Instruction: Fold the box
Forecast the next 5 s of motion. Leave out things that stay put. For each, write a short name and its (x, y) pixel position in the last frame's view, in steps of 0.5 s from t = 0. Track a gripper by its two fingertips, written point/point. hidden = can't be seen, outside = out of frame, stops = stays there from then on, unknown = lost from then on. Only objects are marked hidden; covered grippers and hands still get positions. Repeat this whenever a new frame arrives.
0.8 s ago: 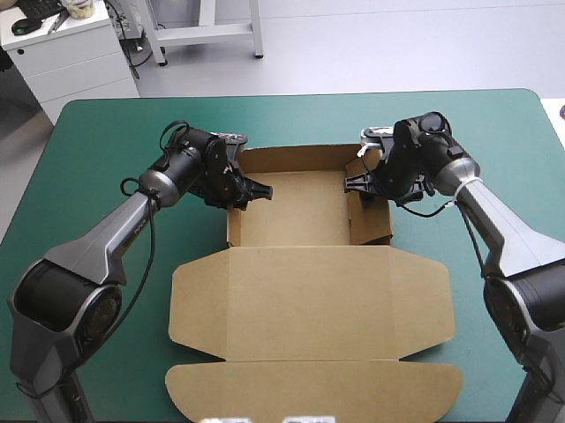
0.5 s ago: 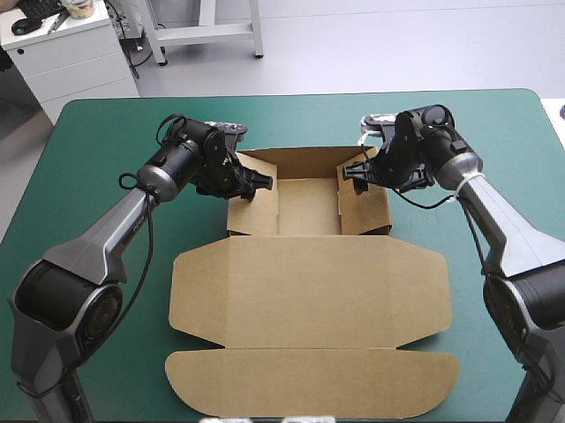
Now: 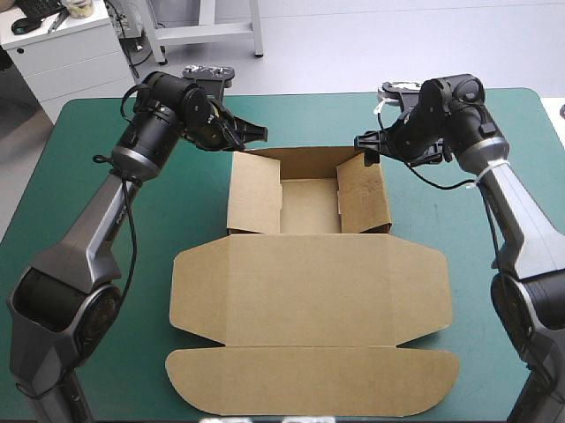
brown cardboard box: (311, 281) (311, 281) (311, 281) (312, 281) (363, 254) (414, 228) (463, 231) (473, 239) stops
left gripper: (253, 153)/(222, 150) (240, 169)/(206, 165) (193, 255)/(168, 231) (146, 342)/(131, 297) (142, 351)/(127, 301) (138, 359)/(124, 306) (136, 360)/(123, 306) (135, 359)/(122, 305) (135, 359)/(121, 305) (135, 360)/(121, 306) (135, 370)/(121, 319)
right gripper: (368, 166)/(399, 162) (372, 190)/(403, 185) (363, 198)/(394, 192) (355, 205)/(387, 199) (414, 180)/(436, 177) (474, 156)/(484, 154) (544, 169)/(551, 170) (547, 173)/(560, 172) (517, 139)/(549, 132) (438, 180)/(461, 162) (437, 277)/(455, 230)

